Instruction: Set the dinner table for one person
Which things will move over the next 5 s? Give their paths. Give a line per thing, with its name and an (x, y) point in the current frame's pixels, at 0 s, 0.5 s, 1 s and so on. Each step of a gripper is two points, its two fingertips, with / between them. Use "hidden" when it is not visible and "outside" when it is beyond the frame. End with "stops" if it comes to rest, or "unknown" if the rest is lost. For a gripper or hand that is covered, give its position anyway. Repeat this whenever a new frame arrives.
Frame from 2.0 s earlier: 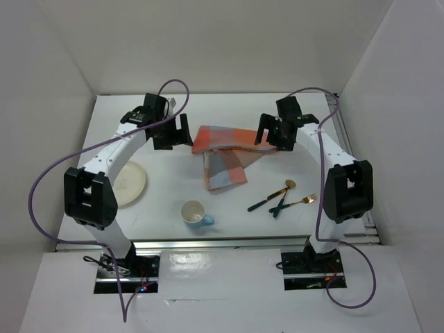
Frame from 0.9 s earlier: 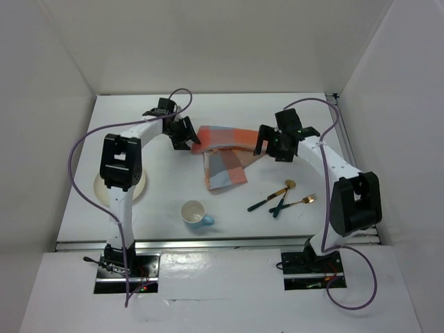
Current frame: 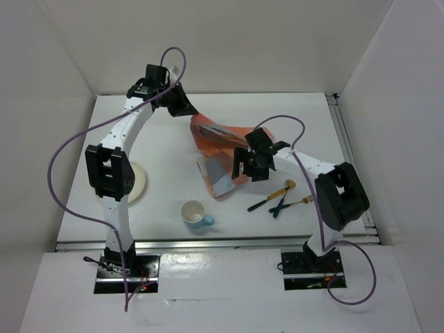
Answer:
checkered cloth placemat: (225, 152) (225, 152) (223, 147) (220, 127) (213, 120) (220, 93) (220, 115) (225, 137) (224, 138) (221, 143) (215, 151)
robot's left gripper: (197, 113)/(197, 113) (198, 116)/(198, 116) (194, 105)/(194, 105) (161, 95)/(161, 95) (139, 77)/(139, 77) (157, 68)/(157, 68) (155, 117)/(156, 100) (158, 127)/(158, 127) (182, 153)/(182, 153) (177, 167)/(177, 167) (169, 176)/(169, 176)
robot's right gripper: (233, 177)/(252, 180) (236, 177)/(249, 177) (244, 169)/(244, 169) (265, 109)/(265, 109) (286, 86)/(286, 86) (286, 66)/(286, 66) (281, 97)/(281, 97) (273, 150)/(281, 152) (269, 157)/(269, 157) (267, 162)/(267, 162) (260, 174)/(260, 174)

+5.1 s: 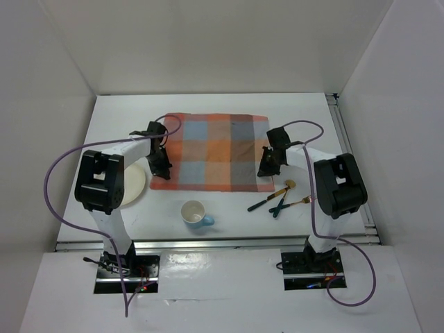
light blue mug: (196, 214) (196, 214) (196, 214) (195, 214) (197, 206) (219, 144) (255, 118) (258, 121) (258, 125) stops
robot's left gripper: (167, 178)/(167, 178) (164, 181)/(164, 181) (162, 145)/(162, 145) (143, 133)/(144, 133) (145, 140)/(145, 140) (144, 142)/(148, 141) (169, 168)/(169, 168) (173, 177)/(173, 177) (175, 179)/(175, 179) (165, 179)/(171, 177) (121, 197)/(133, 182)
robot's right gripper: (260, 175)/(260, 175) (261, 183)/(261, 183) (234, 159)/(253, 160) (194, 206)/(212, 195) (202, 204)/(202, 204) (230, 136)/(231, 136) (264, 118)/(265, 118) (268, 121)/(269, 121) (267, 125)/(269, 125) (256, 114)/(275, 119) (260, 95)/(282, 100)

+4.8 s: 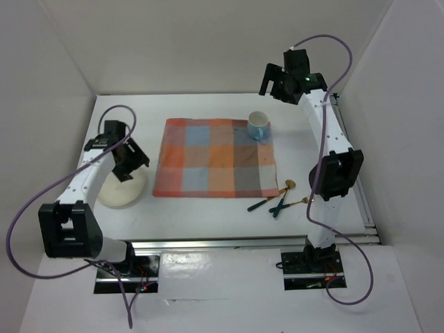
cream plate: (120, 183) (120, 183) (126, 173) (142, 117) (218, 146) (221, 151) (219, 155) stops
gold spoon with dark handle: (284, 198) (284, 198) (284, 198) (284, 198) (284, 198) (284, 198) (284, 198) (284, 198) (284, 192) (271, 174) (258, 169)
robot's left gripper: (132, 178)/(146, 166) (116, 207)/(125, 189) (122, 195)/(122, 195) (125, 138)/(125, 138) (196, 153)/(196, 153) (199, 158)/(199, 158) (192, 164)/(201, 161) (190, 153)/(198, 151) (190, 155)/(198, 153) (187, 153)/(196, 150) (185, 151)/(194, 149)
robot's right gripper: (261, 94)/(282, 100) (254, 108)/(276, 113) (255, 111)/(277, 116) (261, 132)/(283, 137) (278, 159)/(297, 168) (275, 195)/(289, 203) (274, 204)/(284, 211) (274, 206)/(282, 211) (278, 204)/(282, 206) (268, 183)/(271, 184) (258, 178)/(262, 179)

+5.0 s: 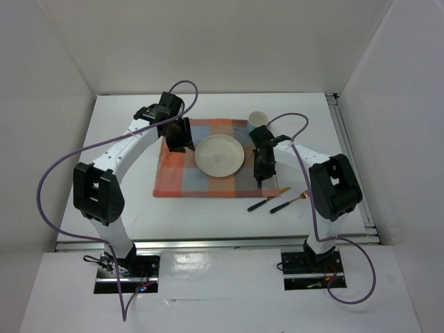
gold knife with dark handle: (268, 199) (268, 199) (268, 199) (268, 199) (273, 198) (273, 175) (262, 170) stops
gold fork with dark handle: (292, 201) (292, 201) (292, 201) (292, 201) (292, 201) (292, 201) (292, 201) (292, 201) (292, 201) (289, 200) (251, 168)
robot's left gripper: (185, 151)/(194, 149) (184, 151)/(193, 149) (183, 152)/(192, 150) (183, 152)/(192, 150) (183, 153)/(192, 151) (184, 153)/(193, 151) (183, 152)/(192, 150) (183, 151)/(192, 149) (184, 151)/(193, 149) (183, 153)/(192, 151) (181, 125)/(191, 123)
robot's right gripper: (258, 178)/(262, 179) (252, 179)/(259, 179) (252, 180)/(268, 185) (253, 199)/(266, 206) (260, 205)/(262, 206) (270, 185)/(273, 187) (261, 180)/(264, 180) (260, 174)/(272, 175) (281, 197)/(294, 205) (280, 204)/(286, 209) (276, 189)/(278, 190)

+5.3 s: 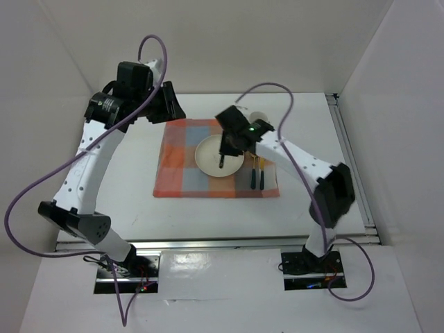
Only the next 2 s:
gold fork with dark handle: (225, 146) (187, 151) (180, 156) stops
robot's left gripper: (175, 116)/(184, 114) (163, 119)/(173, 116) (163, 122)/(173, 119) (152, 113)/(163, 109) (149, 117)/(161, 113)
robot's right gripper: (223, 152)/(226, 153) (179, 156)/(182, 156) (171, 164)/(181, 164) (173, 152)/(194, 154) (249, 169)/(273, 177)

